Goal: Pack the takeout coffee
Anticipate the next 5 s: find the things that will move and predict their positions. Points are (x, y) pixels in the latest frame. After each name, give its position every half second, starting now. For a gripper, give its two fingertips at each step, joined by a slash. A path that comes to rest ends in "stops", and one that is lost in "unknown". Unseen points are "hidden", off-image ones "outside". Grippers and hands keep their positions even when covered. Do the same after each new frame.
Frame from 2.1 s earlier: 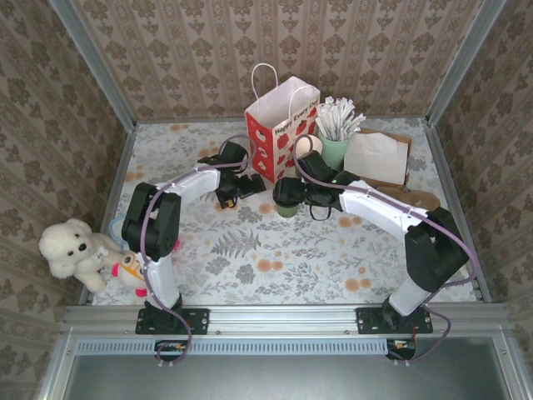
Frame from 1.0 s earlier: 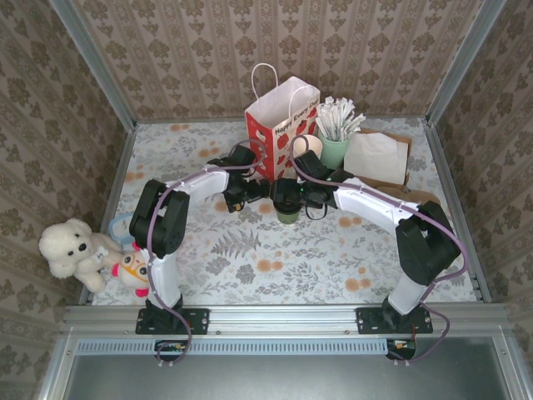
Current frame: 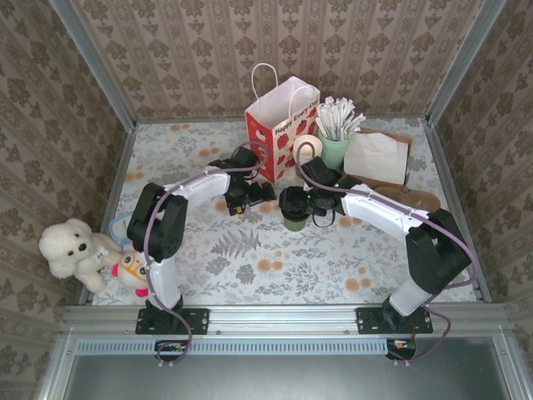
green coffee cup with black lid: (295, 217) (331, 216) (360, 199) (357, 178) (353, 166) stops
red and white paper bag: (282, 129) (282, 129) (282, 129) (282, 129) (282, 129) (282, 129) (282, 129) (282, 129) (282, 129) (282, 128) (266, 131)
cardboard tray of white napkins: (377, 158) (377, 158) (377, 158) (380, 155) (386, 150) stops
robot's left gripper: (243, 211)/(269, 202) (244, 193)/(268, 182) (245, 190)/(268, 180) (239, 181)/(264, 171) (236, 173)/(260, 163) (234, 173)/(257, 163) (233, 160)/(255, 148) (234, 134)/(258, 122) (247, 135)/(267, 119) (259, 132)/(263, 129) (241, 132)/(242, 132)
robot's right gripper: (284, 203)/(306, 207) (321, 200)/(342, 208) (352, 184)/(371, 195) (352, 161)/(370, 173) (349, 149)/(366, 164) (348, 147)/(369, 164) (359, 140)/(382, 158) (369, 148)/(394, 165) (373, 156)/(400, 172) (374, 162)/(402, 178) (376, 168)/(403, 184)

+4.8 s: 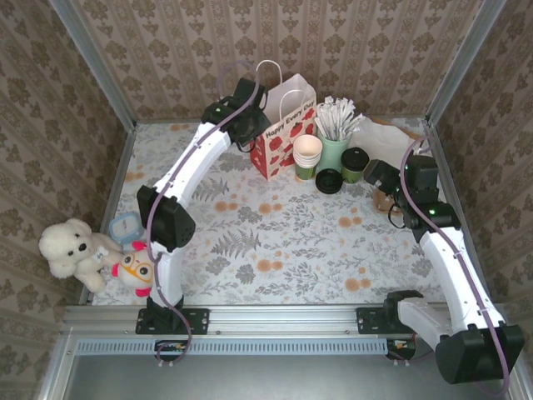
red and white paper bag: (281, 126) (243, 138) (238, 164) (257, 176) (269, 180) (275, 180) stops
brown pulp cup carrier: (406, 202) (406, 202) (406, 202) (406, 202) (406, 202) (406, 202) (406, 202) (403, 204) (401, 206) (399, 208) (380, 214)
robot's left gripper: (256, 129)/(256, 128) (212, 139)/(212, 139) (199, 160)/(199, 160) (217, 176)/(218, 175) (230, 178)/(242, 170) (230, 177)/(252, 167) (207, 161)/(229, 156) (185, 156)/(208, 143) (175, 157)/(199, 142) (176, 161)/(198, 145) (179, 165)/(198, 147)
robot's right gripper: (374, 167)/(401, 182) (377, 168)/(403, 185) (357, 158)/(381, 172) (337, 149)/(362, 160) (331, 149)/(356, 160) (352, 160)/(379, 173) (381, 183)/(410, 193) (397, 194)/(423, 197) (391, 204)/(409, 206) (388, 208)/(403, 210) (375, 208)/(389, 210)

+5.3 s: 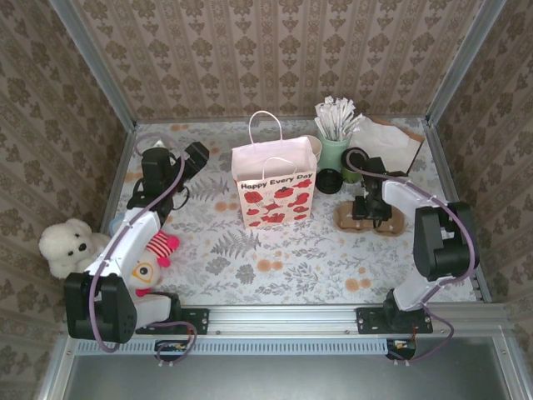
red and white paper bag: (275, 180) (275, 180) (275, 180) (275, 180) (275, 180) (275, 180) (276, 180) (276, 179) (279, 183) (284, 191) (283, 199)
brown pulp cup carrier: (369, 218) (367, 219) (369, 208) (372, 177) (361, 148) (331, 135) (314, 145) (296, 154) (286, 165) (287, 178) (281, 187)
robot's left gripper: (183, 167)/(202, 149) (187, 170)/(205, 152) (190, 163)/(209, 146) (208, 133)/(231, 129) (245, 112)/(258, 124) (267, 120)/(268, 123) (270, 116)/(271, 117) (270, 113)/(271, 113) (272, 112)/(272, 112) (271, 131)/(272, 130) (268, 147)/(269, 147)
robot's right gripper: (360, 217)/(375, 217) (359, 222)/(372, 224) (364, 213)/(374, 215) (372, 172)/(382, 174) (349, 134)/(357, 136) (308, 116)/(315, 118) (276, 128)/(281, 131) (275, 148)/(282, 152) (279, 160)/(289, 163) (285, 178)/(297, 178) (274, 192)/(285, 191)

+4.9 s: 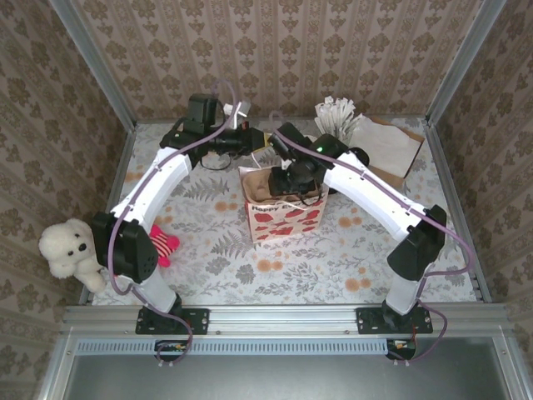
red and white paper bag: (284, 199) (279, 200) (278, 198) (275, 196) (273, 194) (272, 193) (272, 193) (272, 195) (272, 202) (271, 199) (269, 196)
brown pulp cup carrier: (282, 187) (277, 188) (277, 192) (275, 192) (272, 192) (271, 193) (271, 193) (271, 193) hidden hidden hidden
robot's left gripper: (269, 144)/(270, 144) (259, 138)/(260, 138) (260, 126)/(260, 126) (263, 124)/(264, 124) (261, 131)/(265, 128) (234, 140)/(254, 149) (271, 178)/(276, 202) (281, 199)/(281, 202) (281, 202)/(281, 202) (248, 158)/(258, 186) (231, 126)/(245, 128)
robot's right gripper: (276, 190)/(288, 189) (272, 193)/(284, 190) (273, 199)/(284, 196) (270, 205)/(282, 202) (267, 200)/(278, 197) (266, 200)/(278, 198) (266, 200)/(278, 198) (266, 200)/(278, 198) (267, 204)/(278, 202) (270, 210)/(280, 208) (266, 208)/(275, 205)

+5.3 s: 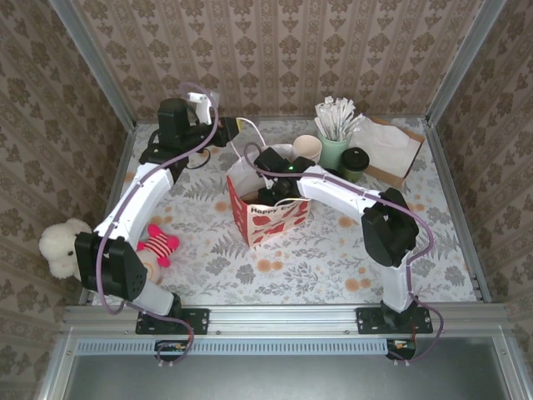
red and white paper bag: (268, 194) (270, 194) (285, 201) (288, 204) (286, 205) (285, 204) (285, 205) (284, 206) (281, 207) stops
brown pulp cup carrier: (272, 199) (274, 203) (287, 213) hidden hidden hidden hidden hidden hidden hidden hidden
robot's left gripper: (239, 123)/(240, 123) (241, 125)/(242, 125) (254, 132)/(254, 131) (257, 130)/(257, 130) (260, 128)/(261, 128) (264, 130)/(264, 130) stops
robot's right gripper: (266, 206)/(276, 203) (267, 214)/(278, 210) (287, 231)/(299, 228) (282, 224)/(300, 220) (267, 224)/(290, 207) (275, 227)/(276, 223) (280, 230)/(280, 225) (276, 231)/(277, 220) (278, 238)/(279, 225) stops

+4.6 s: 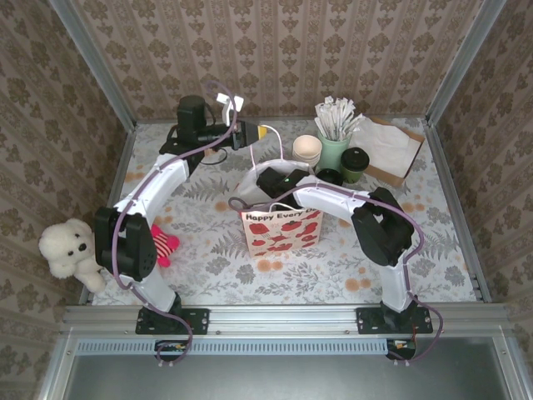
robot's right gripper: (279, 239)/(280, 225) (278, 240)/(279, 226) (277, 237)/(277, 222) (277, 238)/(277, 223) (270, 230)/(274, 201) (260, 219)/(267, 188) (267, 200)/(282, 168) (286, 180)/(309, 155) (296, 186)/(314, 160) (298, 179)/(311, 154) (291, 177)/(298, 159)

